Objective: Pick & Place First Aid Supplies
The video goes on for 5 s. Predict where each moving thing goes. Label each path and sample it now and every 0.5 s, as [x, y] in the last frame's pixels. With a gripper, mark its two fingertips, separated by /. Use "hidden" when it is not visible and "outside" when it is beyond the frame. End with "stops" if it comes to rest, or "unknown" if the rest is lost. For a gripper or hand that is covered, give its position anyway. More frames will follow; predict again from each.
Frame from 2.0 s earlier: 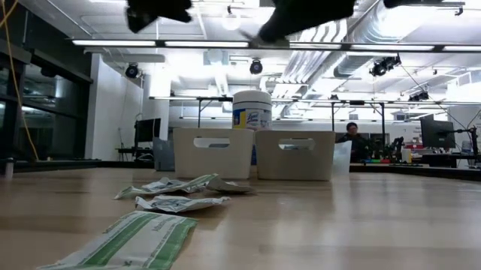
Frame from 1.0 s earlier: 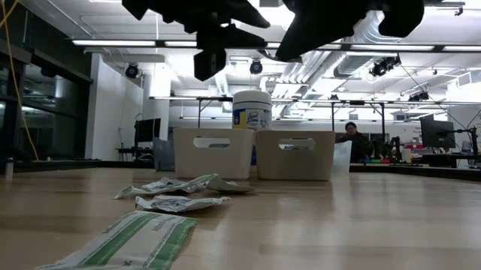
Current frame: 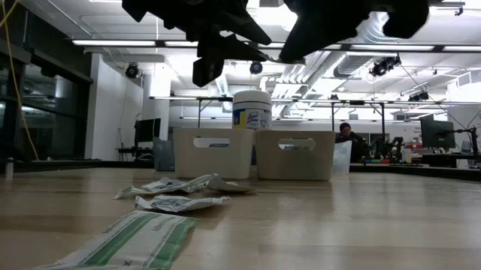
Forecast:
small flat packet: [283, 61] [271, 50] [253, 64] [235, 79] [218, 93] [187, 119] [166, 135] [165, 140] hidden hidden hidden
robot's left gripper: [264, 57]/[268, 43] [264, 59]/[267, 46] [265, 53]/[265, 52] [259, 64]/[259, 64] [211, 87]/[211, 87] [189, 117]/[189, 117] [187, 140]/[187, 140] [187, 142]/[190, 139] [174, 107]/[175, 104] [152, 78]/[150, 75] [144, 58]/[141, 56]
robot's right gripper: [287, 62]/[287, 62] [272, 52]/[272, 52] [273, 52]/[273, 52] [286, 4]/[278, 14] outside/[299, 5] [290, 14]/[295, 24] [286, 22]/[293, 31] [286, 21]/[293, 31] [266, 24]/[268, 39] [227, 54]/[236, 83] [207, 109]/[235, 144]

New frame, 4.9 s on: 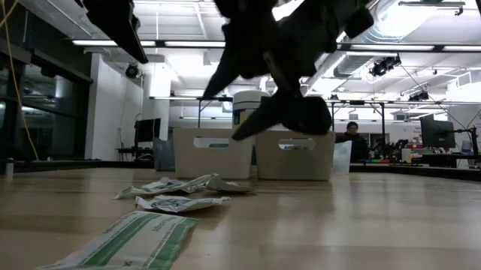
long green and white bandage: [167, 187] [167, 187] [165, 184] [162, 180] [160, 176] [215, 144] [271, 111] [326, 78] [311, 110] [304, 133] hidden
robot's left gripper: [146, 62]/[143, 60] [141, 51]/[138, 49] [140, 52]/[138, 50] [140, 53]/[137, 51] [139, 53]/[137, 51] [138, 54]/[136, 52] [138, 54]/[136, 52] [140, 53]/[139, 52] stops
robot's right gripper: [207, 96]/[233, 132] [201, 138]/[232, 170] [192, 159]/[220, 186] [205, 171]/[212, 178] [202, 162]/[202, 162] [219, 78]/[219, 78] [314, 57]/[314, 57] [348, 62]/[348, 62] [328, 100]/[328, 100] [311, 129]/[311, 129] [310, 133]/[311, 133]

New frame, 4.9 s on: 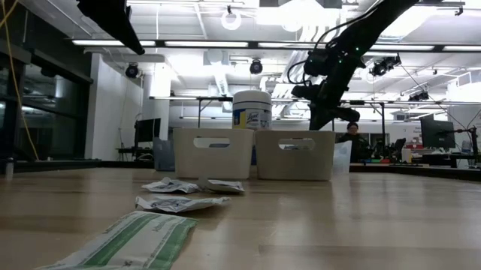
white wipe packet: [221, 185] [221, 185] [221, 185] [221, 185] [221, 185] [221, 185] [220, 186] [222, 186] [247, 156] [281, 107] [299, 121]
robot's right gripper: [312, 133]/[312, 133] [305, 120]/[314, 126] [301, 50]/[306, 61] [281, 19]/[278, 33] [231, 91]/[228, 101] [214, 157]/[214, 152] [217, 194]/[219, 184] [236, 219]/[237, 213] [244, 186]/[244, 186] [279, 106]/[279, 106] [298, 123]/[298, 123]

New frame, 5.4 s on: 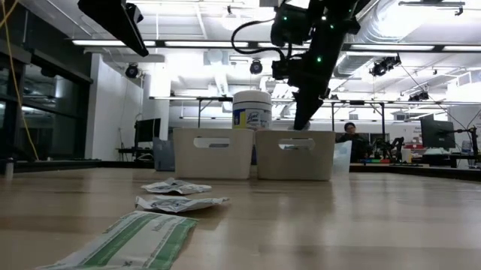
white wipe packet: [299, 128] [299, 136] [298, 143] stops
white wipe packet: [176, 186] [176, 186] [176, 186] [176, 186] [176, 186] [177, 186] [178, 187] [180, 187] [181, 186] [218, 185] [218, 185]
robot's left gripper: [145, 54]/[141, 51] [145, 54]/[141, 51] [156, 51]/[147, 45] [171, 69]/[156, 61] [178, 160]/[160, 164] [182, 168]/[144, 176] [180, 198]/[141, 212] [156, 208]/[143, 212] [152, 196]/[150, 197] [201, 145]/[183, 151] [227, 163]/[201, 175]
robot's right gripper: [298, 129]/[298, 129] [298, 131]/[299, 130] [299, 128]/[301, 131] [317, 81]/[319, 86] [334, 38]/[337, 44] [341, 39]/[343, 45] [341, 38]/[343, 45] stops

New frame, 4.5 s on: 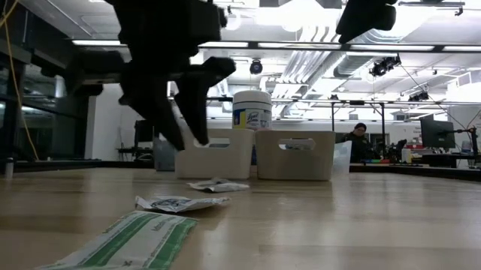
white wipe packet: [218, 185] [218, 185] [220, 185] [221, 185] [216, 185] [210, 185] [203, 186] [195, 190] [189, 189] [220, 140] hidden
robot's left gripper: [201, 145]/[183, 151] [227, 163]/[201, 175] [224, 178]/[209, 178] [228, 174]/[214, 176] [237, 158]/[219, 168] [228, 172]/[209, 183] [198, 196]/[174, 206] [165, 229]/[137, 237] [150, 234]/[149, 234] [211, 158]/[211, 158] [271, 36]/[271, 36]
robot's right gripper: [340, 35]/[343, 43] [340, 35]/[342, 43] [339, 35]/[342, 43] [340, 36]/[342, 43] [340, 36]/[342, 43] [339, 35]/[342, 43] [339, 34]/[342, 43] [341, 33]/[343, 42] [344, 27]/[346, 37] [323, 1]/[325, 15] [350, 6]/[353, 17]

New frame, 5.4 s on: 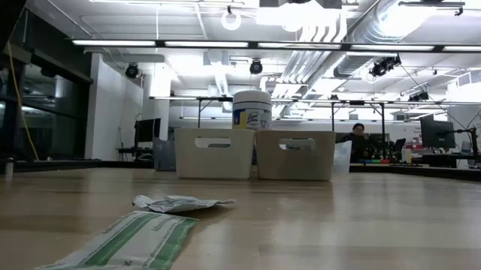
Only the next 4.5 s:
white wipe packet: hidden hidden [310, 2] [311, 28] [300, 76] [297, 113] hidden hidden hidden hidden
robot's left gripper: outside outside outside outside/[255, 3] [204, 24]/[196, 27] [174, 80]/[167, 68] [174, 82]/[158, 66] [165, 88]/[116, 102] [177, 146]/[124, 171] [180, 191]/[125, 220]
robot's right gripper: outside outside outside [316, 28]/[317, 28] [307, 80]/[307, 80] [301, 115]/[301, 115] [296, 107]/[301, 112] [311, 46]/[313, 65] [334, 23]/[334, 45] [342, 24]/[343, 46]

